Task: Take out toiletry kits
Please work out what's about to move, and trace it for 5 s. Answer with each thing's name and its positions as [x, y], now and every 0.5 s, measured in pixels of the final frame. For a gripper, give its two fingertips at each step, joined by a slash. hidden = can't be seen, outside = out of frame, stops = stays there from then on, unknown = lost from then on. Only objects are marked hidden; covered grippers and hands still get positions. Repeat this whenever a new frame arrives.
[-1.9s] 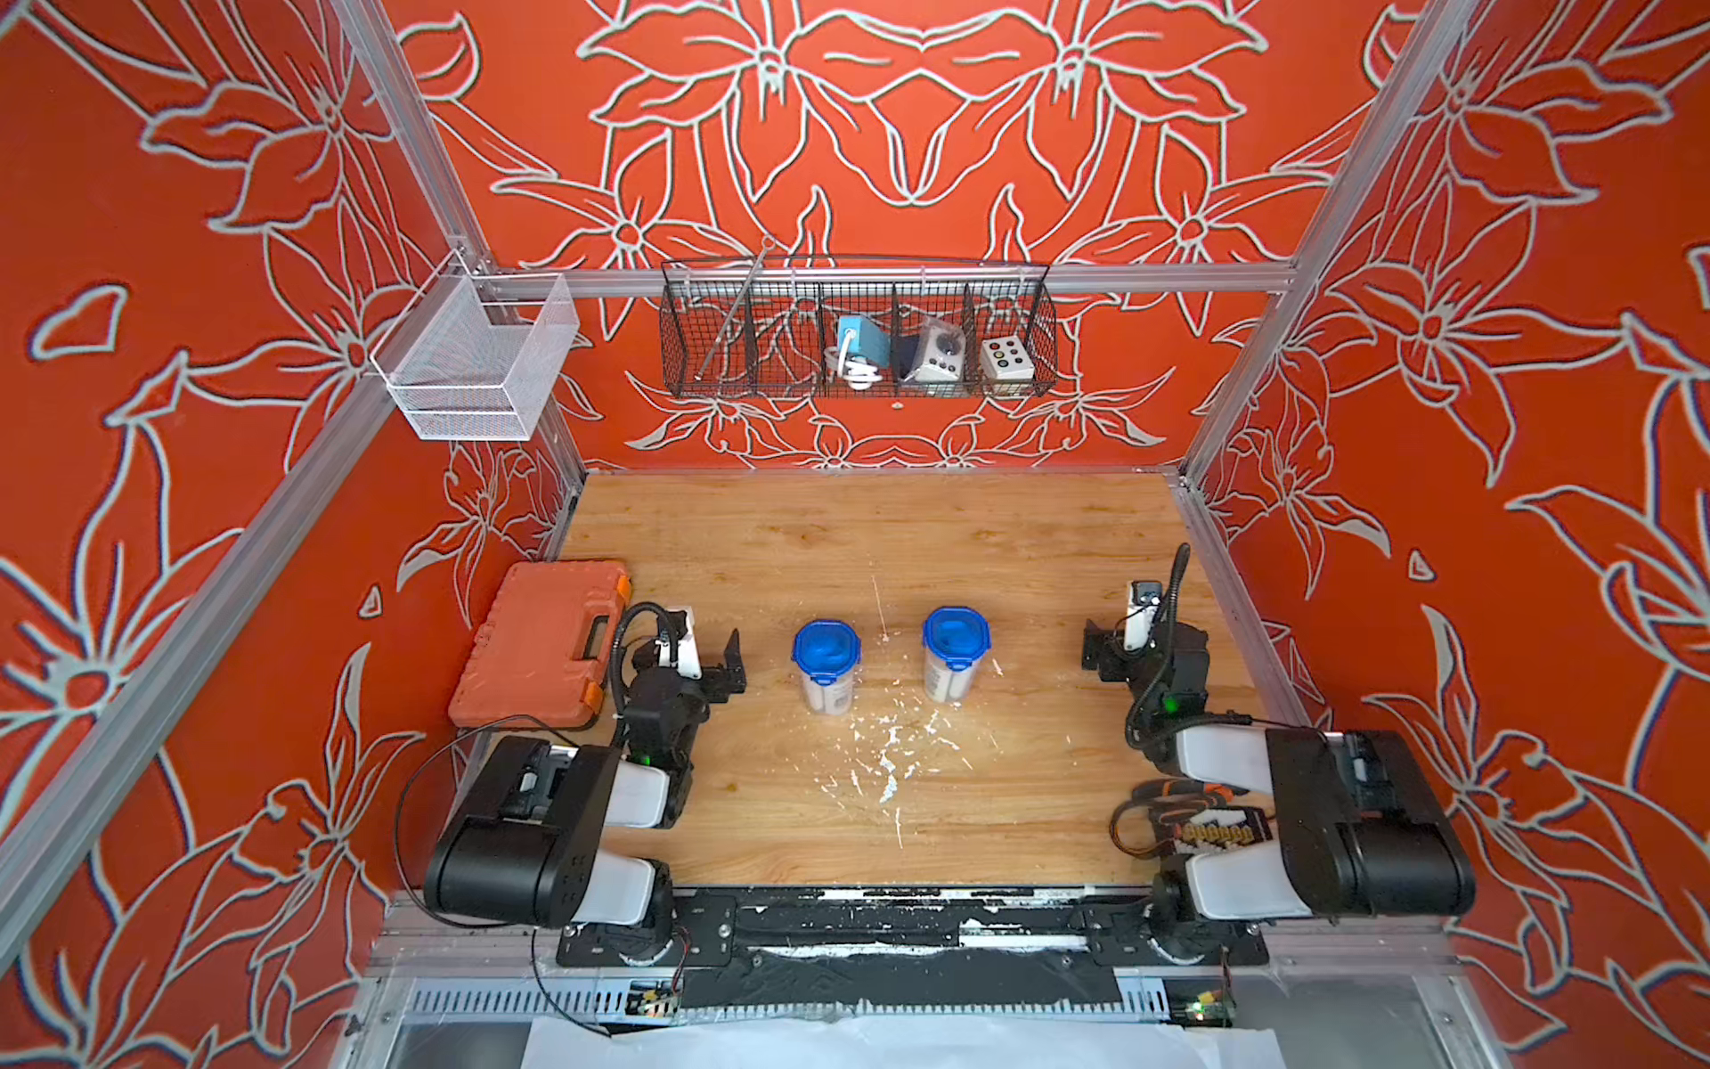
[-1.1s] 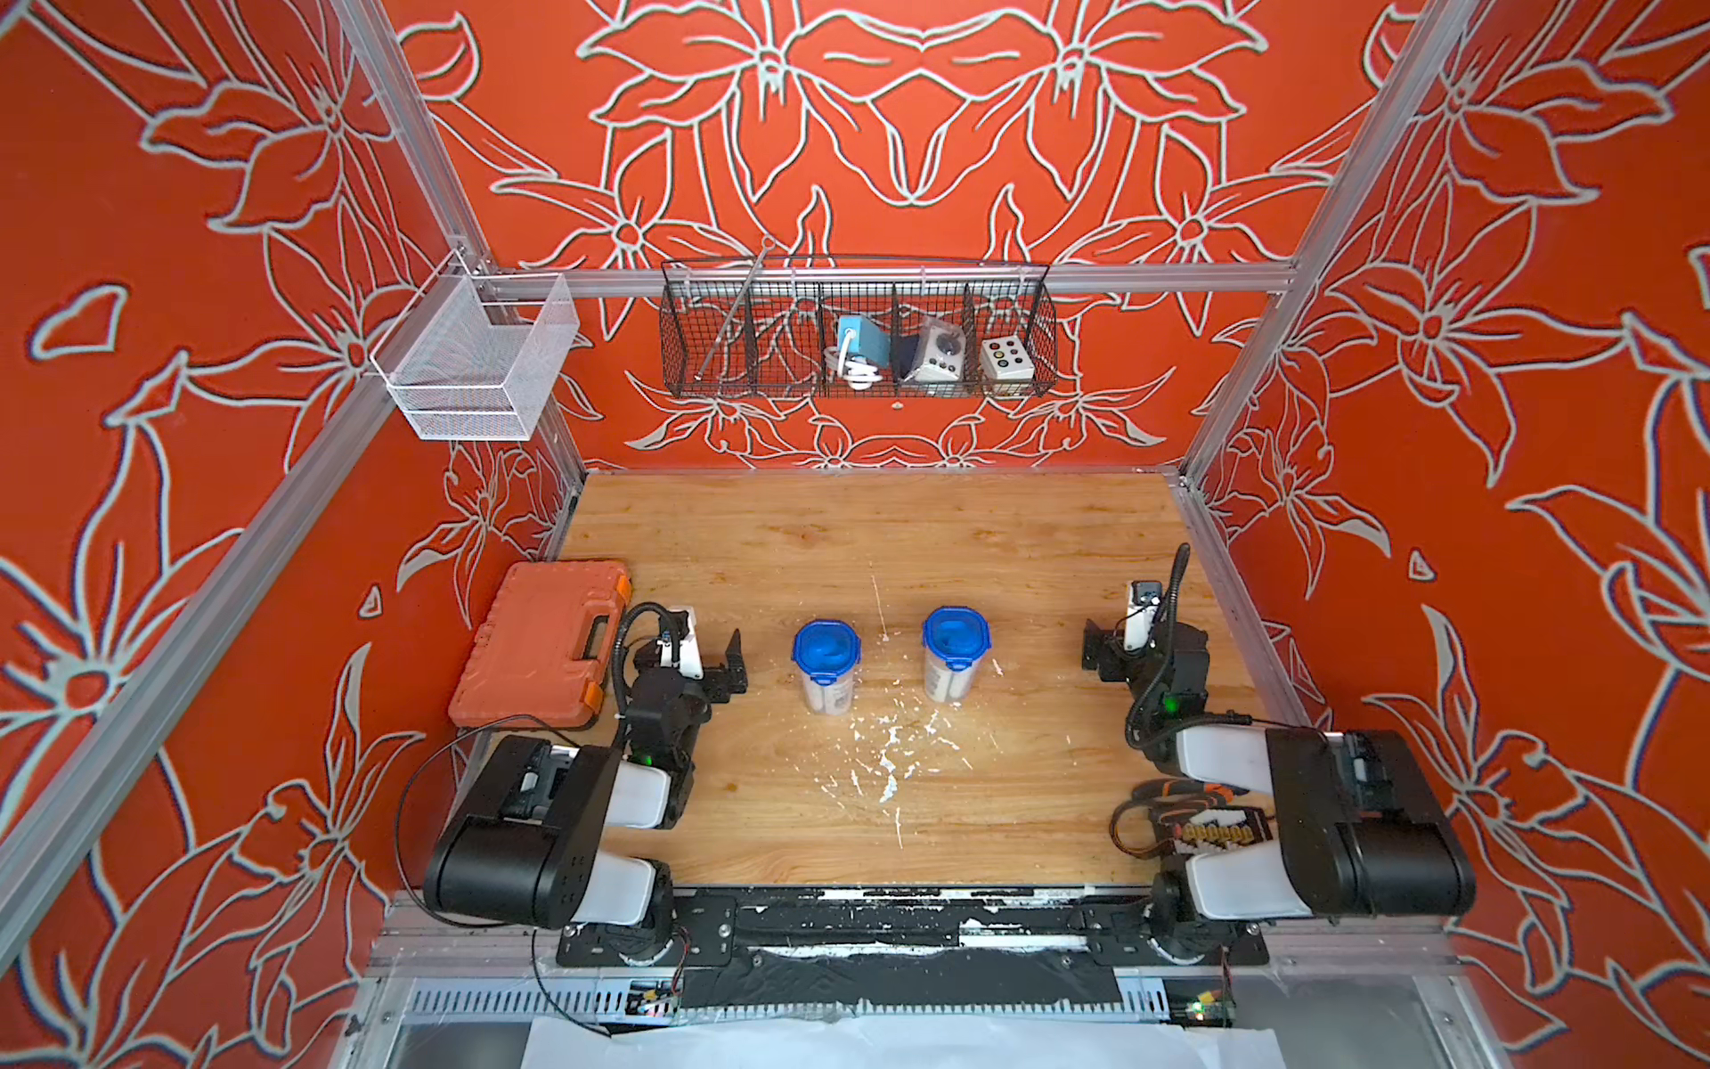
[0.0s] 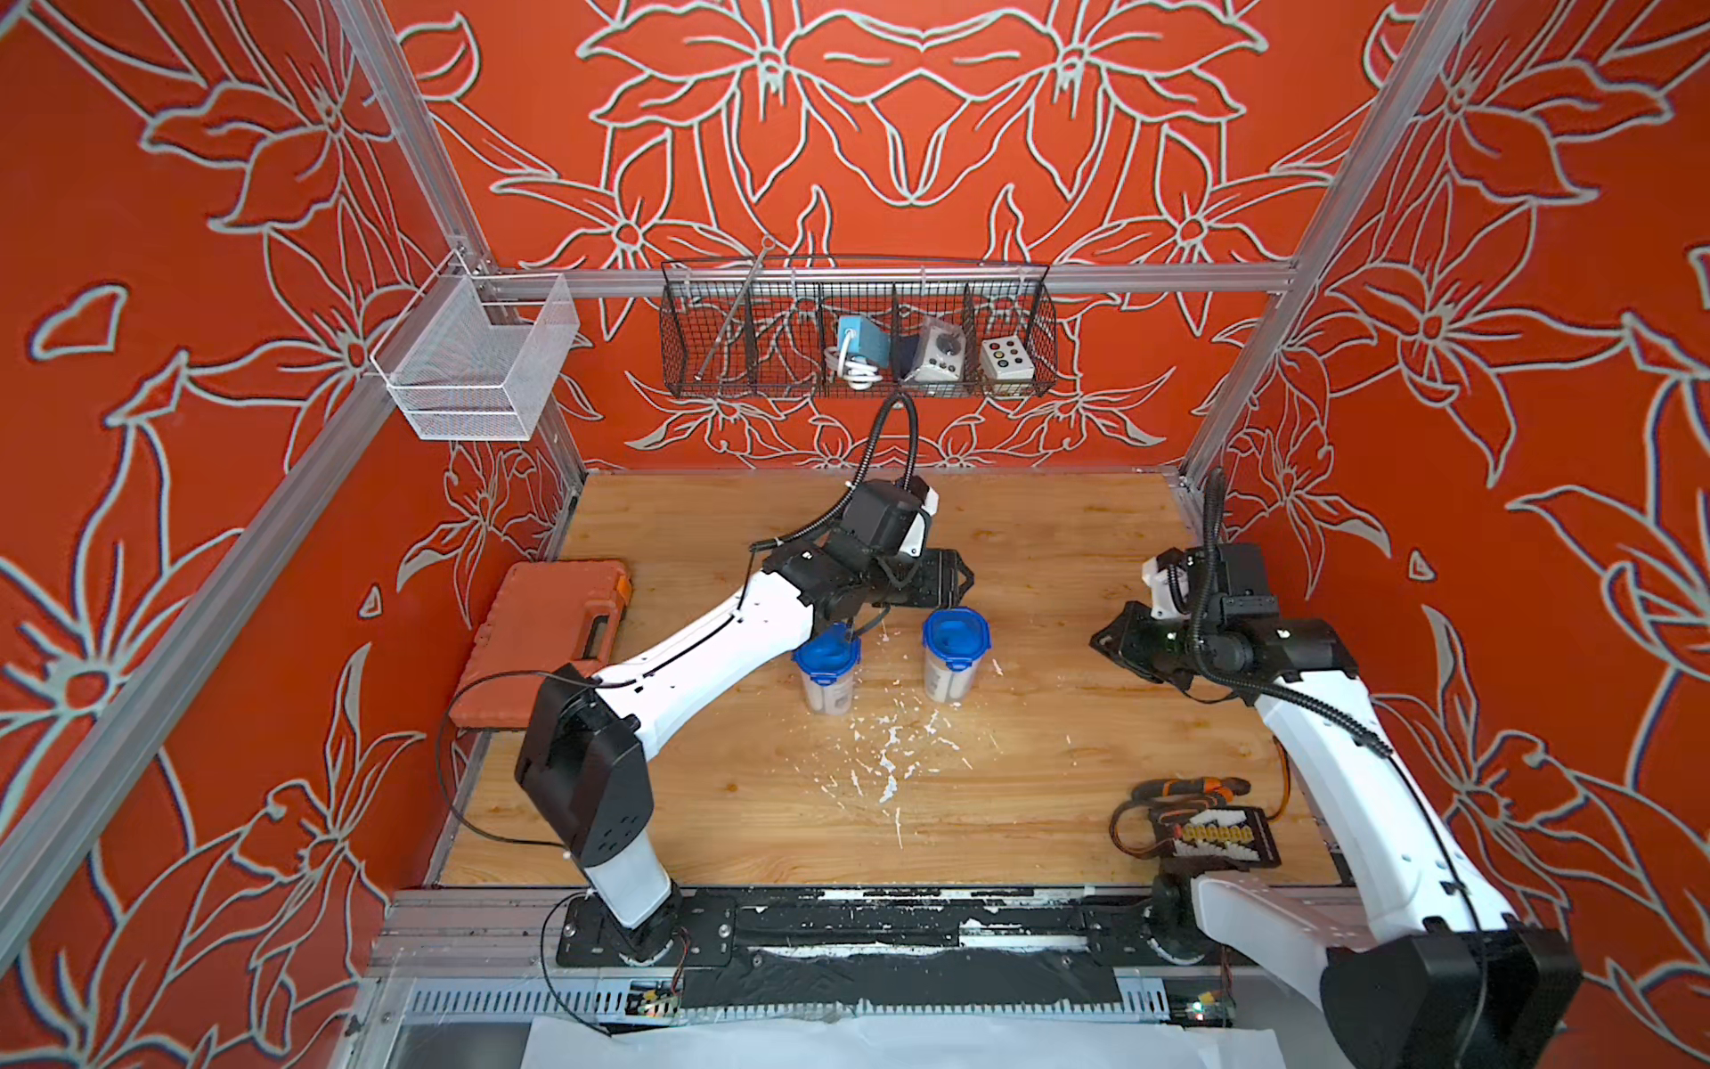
left gripper: [972, 583]/[967, 569] [957, 633]/[951, 615] stops
right gripper: [1090, 641]/[1101, 631] [1050, 631]/[1058, 623] [1025, 626]/[1032, 618] [1007, 638]/[1004, 622] [996, 639]/[988, 617] [994, 644]/[986, 618] [994, 642]/[986, 619] [994, 643]/[987, 622] [993, 647]/[989, 627] stops

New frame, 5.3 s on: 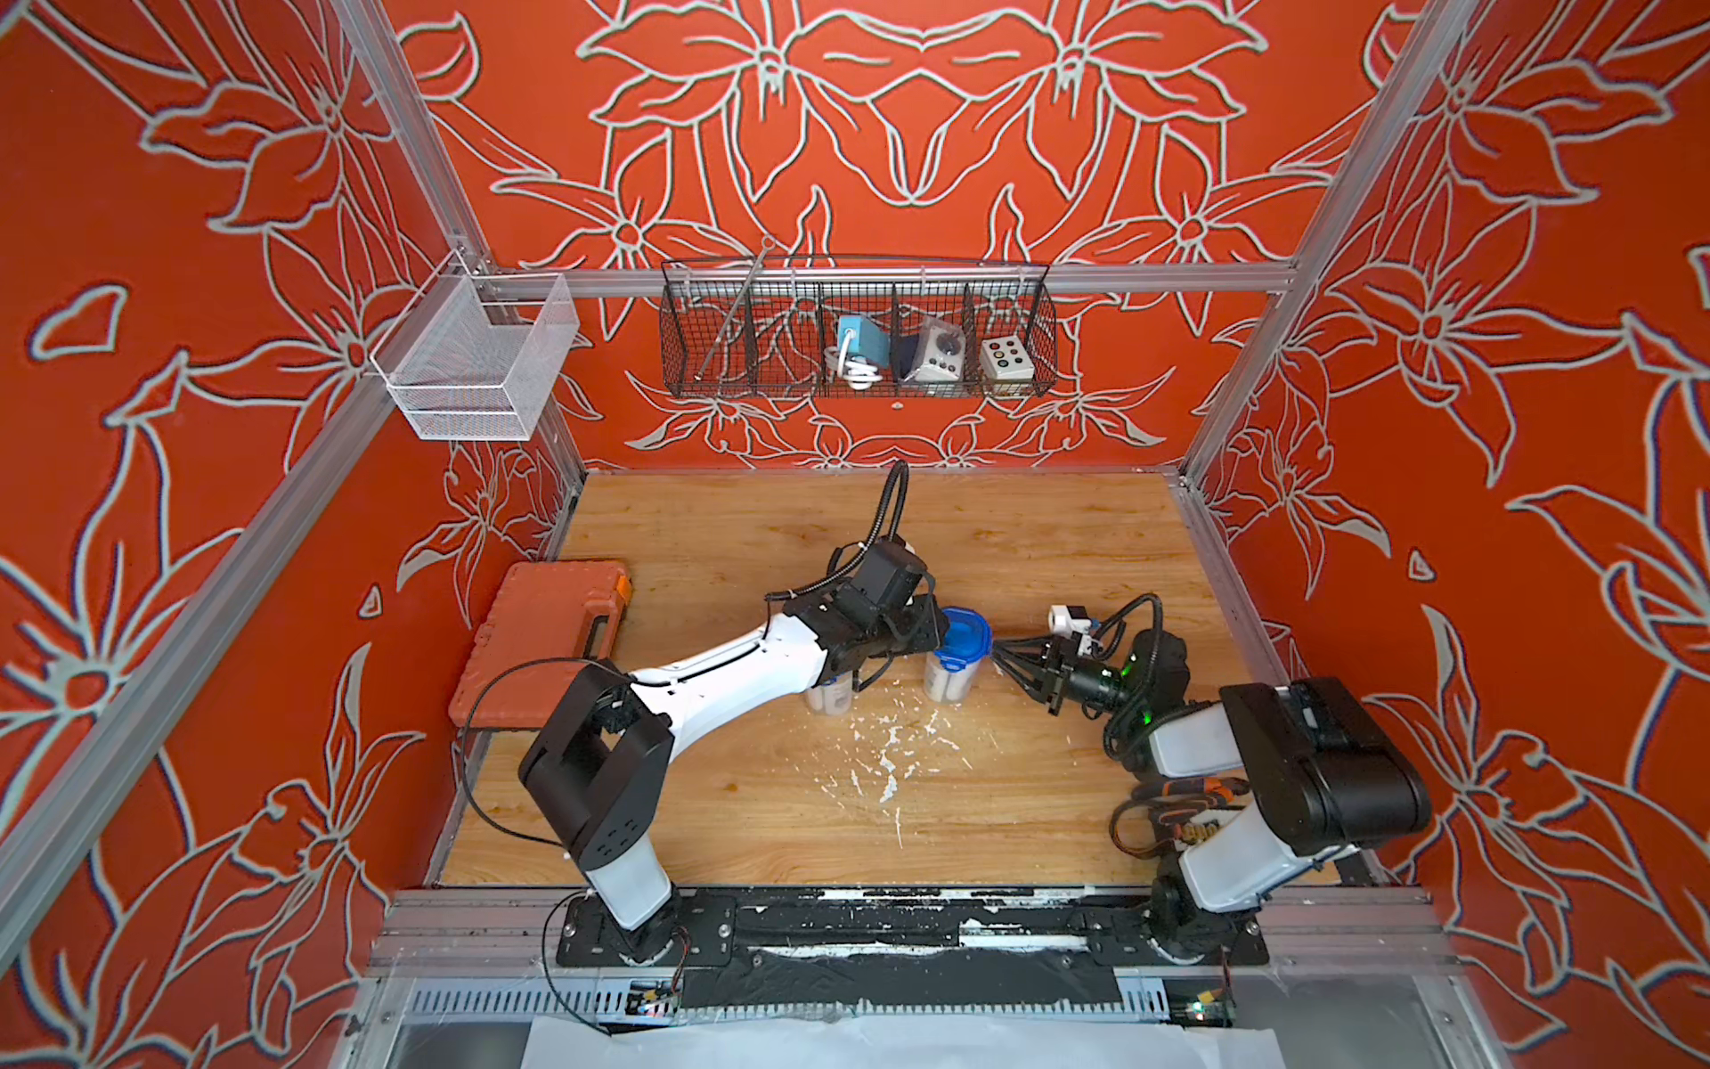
clear container with blue lid: [954, 652] [954, 652] [954, 652] [957, 652] [962, 653] [978, 661] [996, 671] [994, 673] [987, 667] [980, 661] [972, 655]
left gripper: [946, 639]/[943, 615] [946, 639]/[943, 615] [943, 639]/[940, 615] [943, 639]/[940, 615] [946, 640]/[943, 616] [960, 649]/[957, 623] [980, 657]/[975, 634] [991, 657]/[986, 636] [986, 653]/[981, 632] [981, 649]/[975, 627] [975, 644]/[970, 623]
right gripper: [991, 657]/[994, 641] [997, 660]/[999, 628] [991, 655]/[994, 628] [994, 649]/[995, 631] [1000, 645]/[1000, 634] [1016, 663]/[1017, 651] [1026, 709]/[1032, 694] [1029, 698]/[1034, 676] [1020, 672]/[1026, 652] [1011, 646]/[1018, 628] [1002, 620]/[1010, 604]

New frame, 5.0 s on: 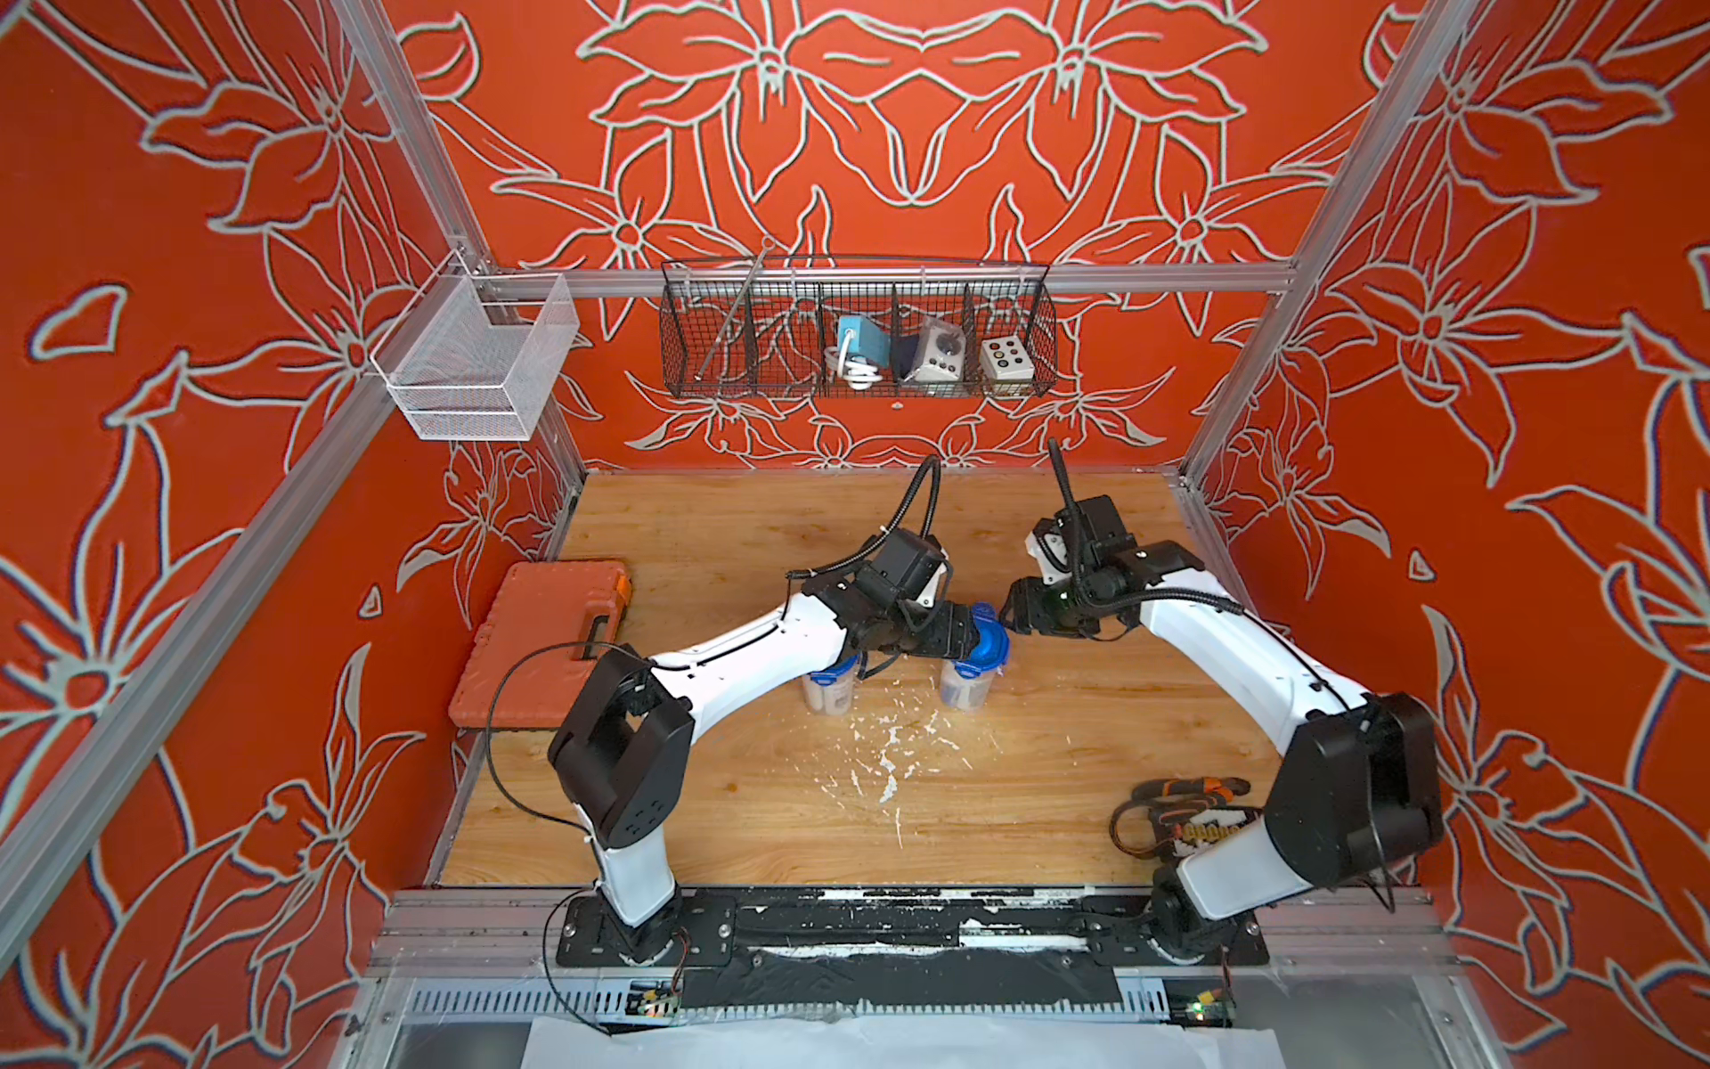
left gripper: [975, 644]/[970, 623] [977, 640]/[971, 620] [977, 637]/[971, 617] [975, 639]/[970, 617] [974, 637]/[969, 617] [969, 636]/[964, 616] [974, 643]/[968, 621] [985, 655]/[977, 632] [991, 668]/[983, 644] stops
right gripper: [1002, 620]/[1010, 604] [1002, 605]/[1011, 595] [1017, 623]/[1019, 608] [1013, 650]/[1005, 624] [1009, 647]/[1002, 624] [1004, 647]/[1000, 629] [1006, 653]/[1002, 635] [1012, 662]/[1007, 642] [1016, 670]/[1011, 649] [1021, 674]/[1017, 653] [1030, 676]/[1029, 657]

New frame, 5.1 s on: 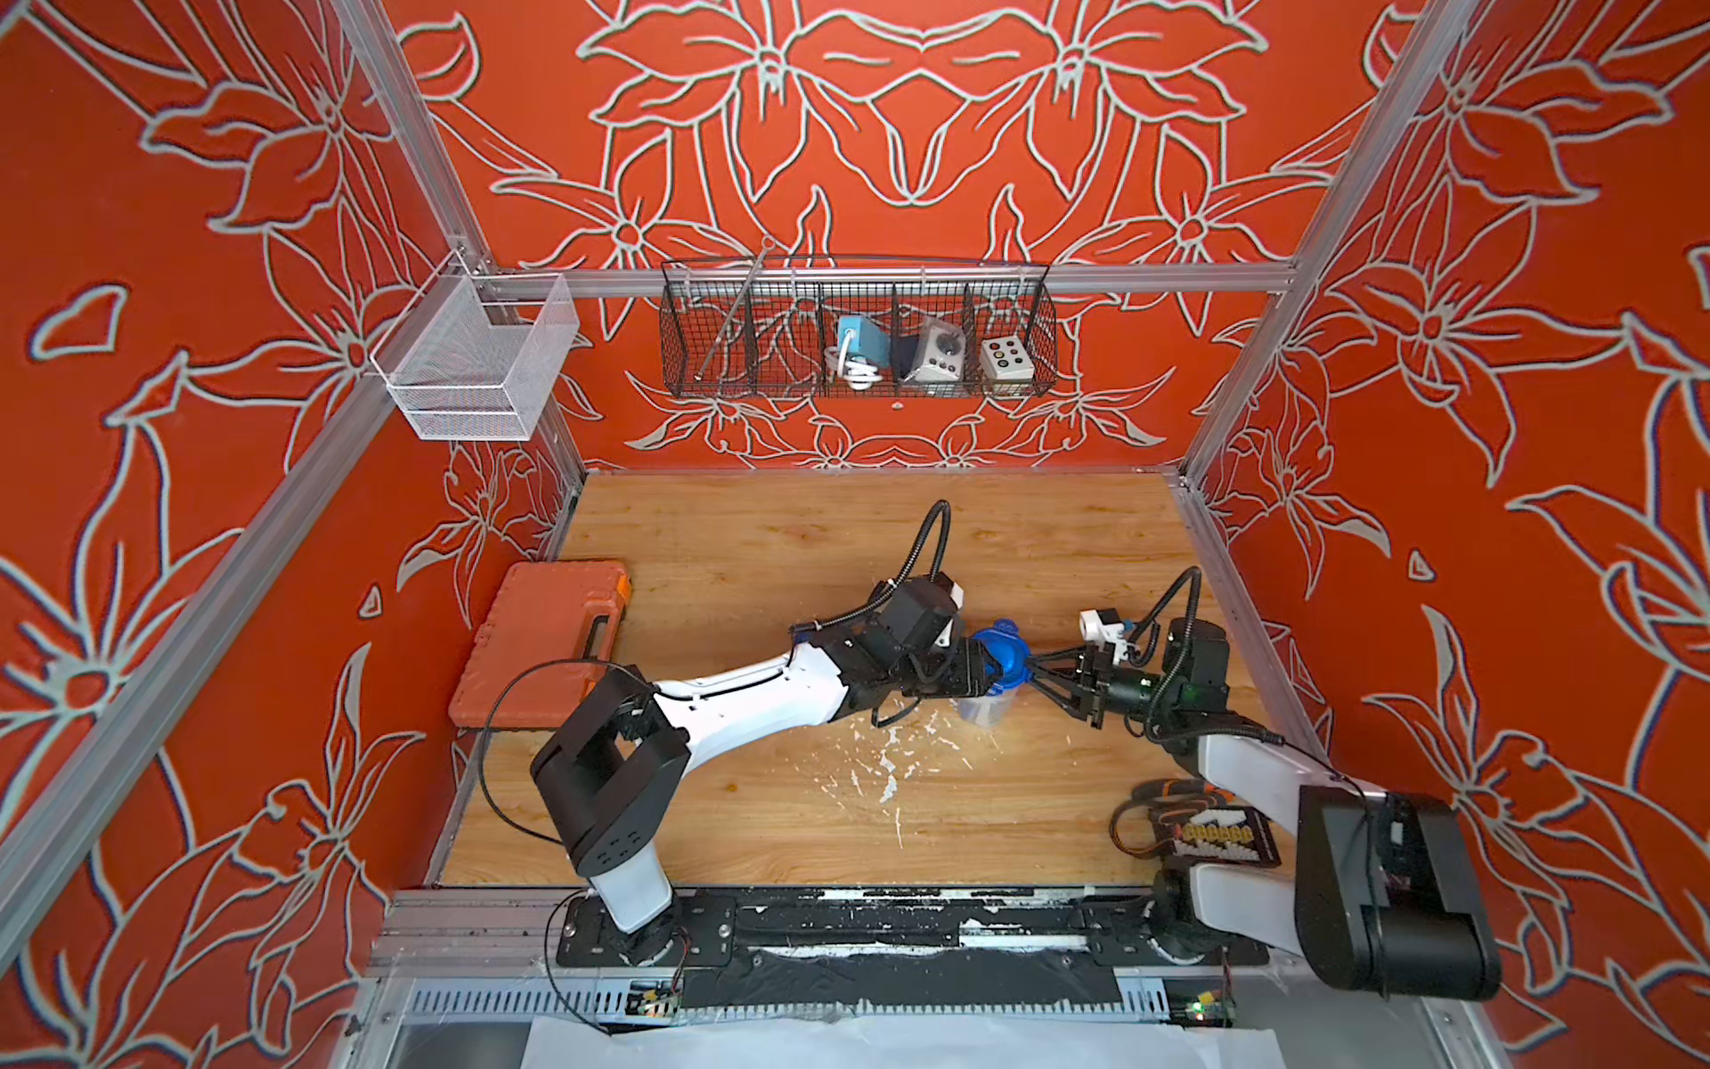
clear container with blue lid: [994, 668] [1000, 668] [1014, 670] [1029, 673] [1030, 675] [1019, 670] [982, 654] [962, 649] stops
left gripper: [999, 679]/[991, 655] [1004, 678]/[996, 655] [1015, 677]/[1007, 656] [1031, 679]/[1023, 657] [1031, 668]/[1027, 646] [1019, 656]/[1015, 635] [984, 644]/[979, 625] [972, 636]/[967, 617] stops
right gripper: [1031, 676]/[1031, 657] [1036, 677]/[1036, 657] [1046, 684]/[1048, 664] [1053, 698]/[1058, 671] [1078, 710]/[1066, 685] [1077, 709]/[1055, 686] [1026, 681]/[1010, 661] [1031, 660]/[1018, 647] [1018, 625]/[1013, 612] [1005, 639]/[997, 616] [999, 644]/[992, 618]

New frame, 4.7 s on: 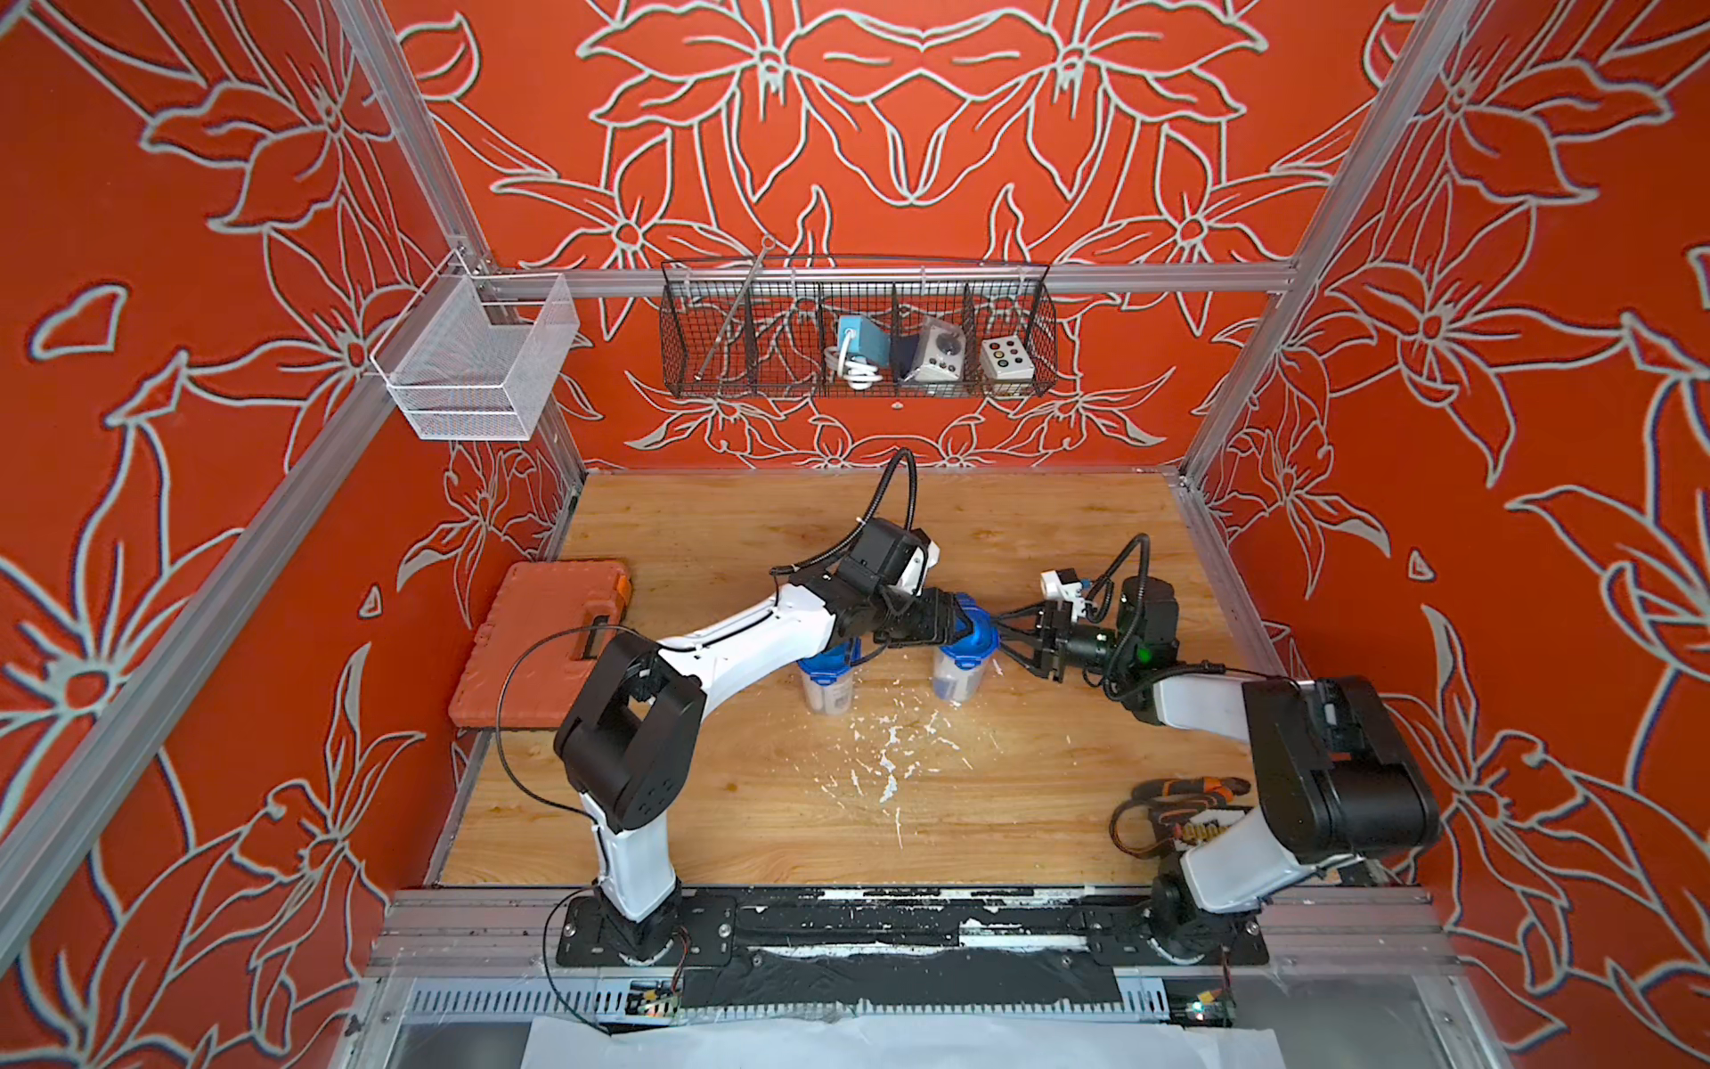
right gripper: [999, 644]/[991, 617] [999, 644]/[993, 619] [999, 643]/[995, 621] [999, 641]/[997, 625] [1030, 625]/[1022, 609] [1033, 635]/[1028, 619] [1010, 668]/[1018, 652] [1002, 636]/[1010, 623] [992, 619]/[1000, 607] [989, 617]/[993, 605] [996, 630]/[992, 618]

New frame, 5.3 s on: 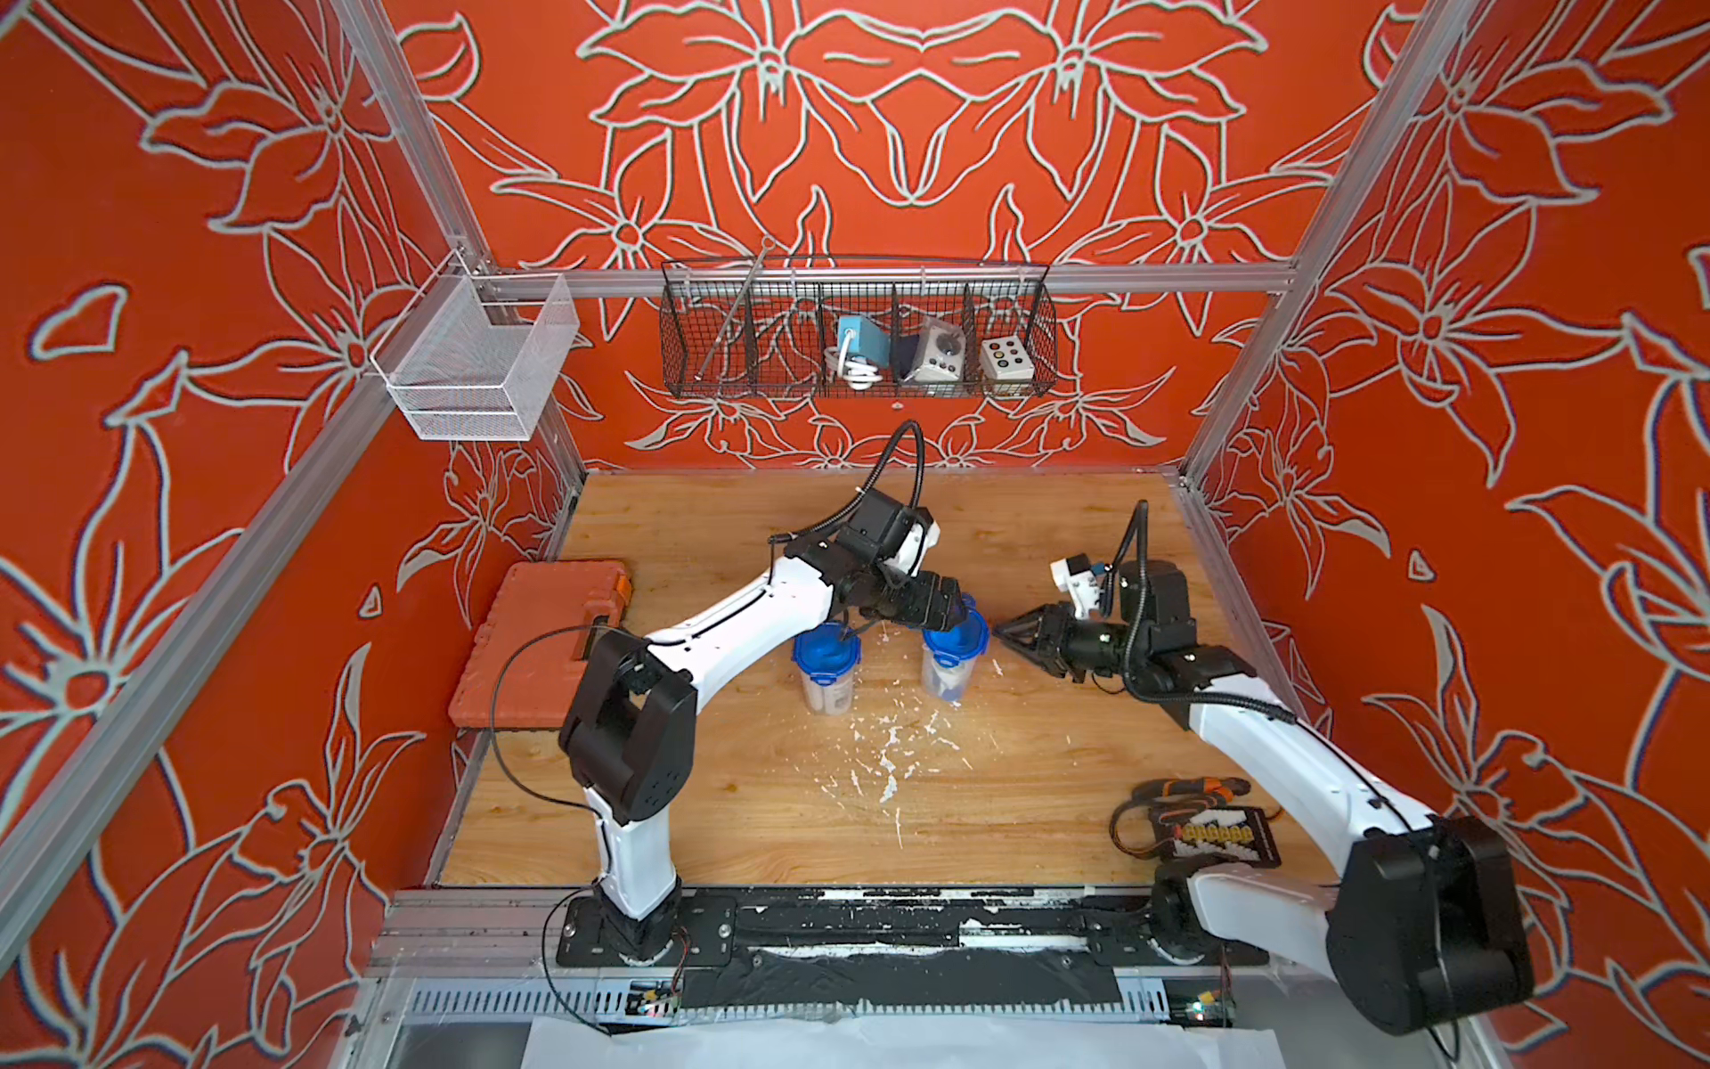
right gripper: [999, 639]/[991, 625] [988, 655]/[985, 630] [987, 649]/[984, 624] [992, 651]/[989, 630] [994, 646]/[991, 633] [1000, 640]/[997, 631] [1015, 658]/[1021, 650] [1001, 650]/[1005, 642] [993, 639]/[997, 633] stops

